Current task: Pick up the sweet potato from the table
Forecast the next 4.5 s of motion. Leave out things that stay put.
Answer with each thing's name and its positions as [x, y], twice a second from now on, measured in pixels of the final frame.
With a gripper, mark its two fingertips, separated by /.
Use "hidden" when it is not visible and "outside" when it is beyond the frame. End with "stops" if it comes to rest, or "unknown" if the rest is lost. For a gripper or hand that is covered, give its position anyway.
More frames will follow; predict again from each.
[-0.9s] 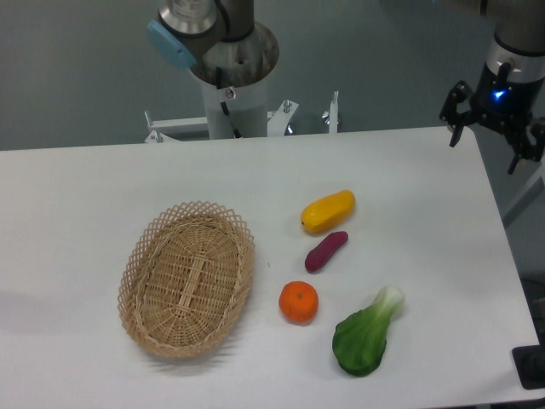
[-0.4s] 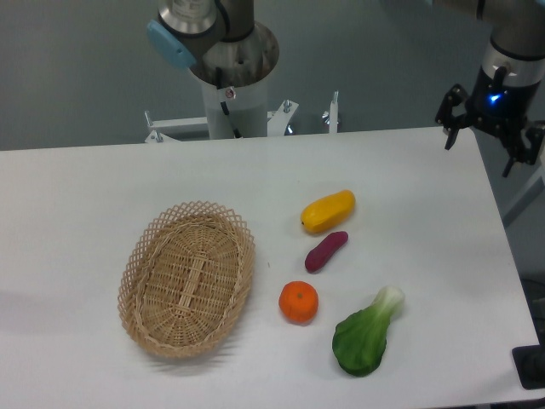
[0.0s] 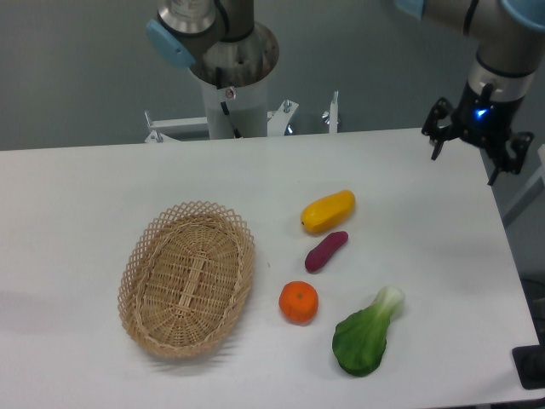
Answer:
purple sweet potato: [326, 251] [326, 251] [326, 251] [326, 251] [326, 251] [326, 252] [336, 259] [351, 269] [377, 237] [404, 206]
gripper: [489, 179]/[437, 157] [450, 216]/[400, 197] [385, 241]/[341, 224] [348, 260]/[309, 241] [340, 265]/[303, 243] [340, 261]/[308, 243] [331, 258]/[323, 253] [356, 274]/[346, 268] [387, 259]/[375, 254] [413, 205]/[401, 199]

